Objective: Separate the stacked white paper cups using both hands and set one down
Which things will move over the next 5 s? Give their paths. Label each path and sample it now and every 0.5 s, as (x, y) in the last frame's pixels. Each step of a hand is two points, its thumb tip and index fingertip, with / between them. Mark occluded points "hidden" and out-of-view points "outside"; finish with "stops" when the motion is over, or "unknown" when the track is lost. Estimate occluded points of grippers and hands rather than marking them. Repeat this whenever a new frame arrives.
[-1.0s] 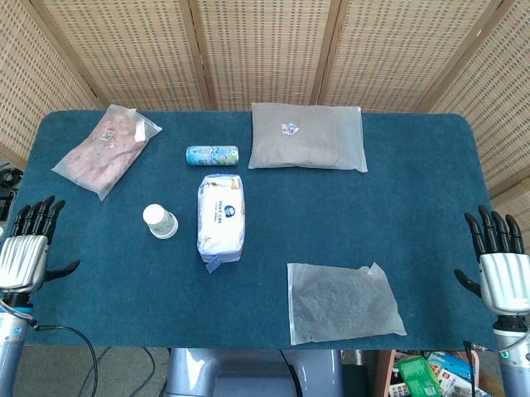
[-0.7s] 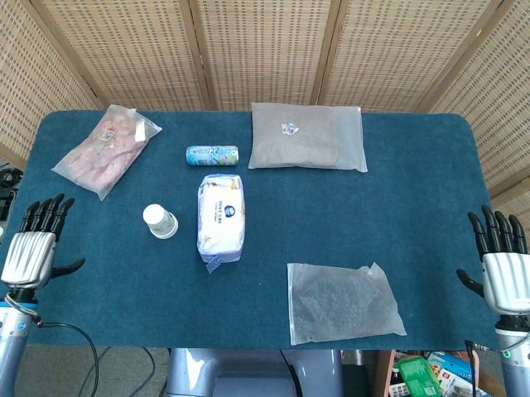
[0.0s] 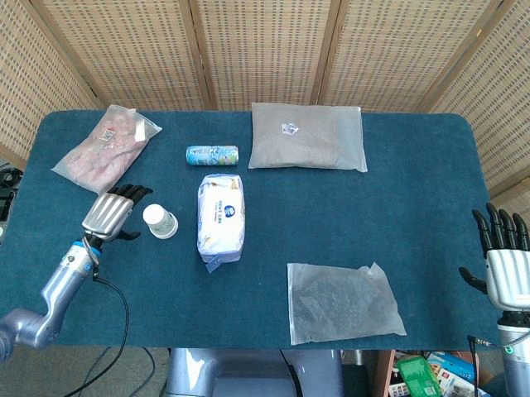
stack of white paper cups: (161, 222) (161, 222) (159, 220) (178, 210) (222, 196) (274, 199) (292, 201) (302, 202) stops
single white paper cup: (162, 223) (162, 223) (161, 222) (180, 211) (226, 197) (278, 201) (296, 203) (306, 204) (309, 206) stops
left robot hand: (140, 233)/(152, 191) (152, 230)/(162, 197) (152, 229)/(159, 202) (168, 220)/(170, 191) (208, 206)/(207, 176) (259, 207)/(257, 179) (278, 208)/(273, 181) (289, 209)/(286, 182) stops
right robot hand: (460, 269)/(474, 211) (460, 268)/(475, 210) (461, 267)/(477, 209) (444, 258)/(450, 207) (411, 237)/(397, 202) (379, 219)/(362, 200) (354, 216)/(340, 203) (335, 215)/(321, 203) (325, 218)/(312, 206) stops

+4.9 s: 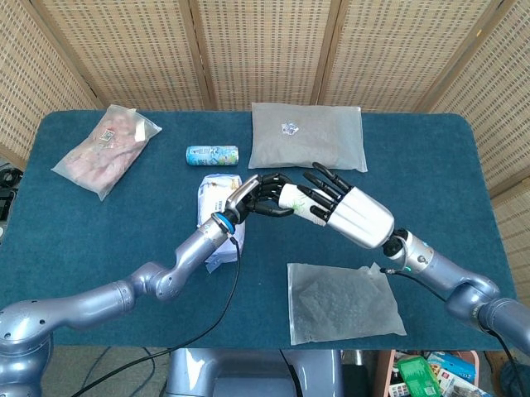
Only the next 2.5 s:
stack of white paper cups: (305, 204) (295, 198) (270, 186) (212, 185) (159, 209) (147, 230)
single white paper cup: (310, 206) (324, 208) (346, 214) (371, 224) (382, 229) (374, 221)
left robot hand: (293, 211)/(291, 183) (284, 205)/(281, 178) (260, 195)/(257, 168) (203, 194)/(202, 166) (151, 217)/(152, 189) (133, 228)/(136, 187)
right robot hand: (323, 219)/(311, 208) (338, 220)/(326, 208) (357, 223)/(345, 211) (373, 230)/(361, 220) (374, 234)/(360, 233) (362, 231)/(342, 227)

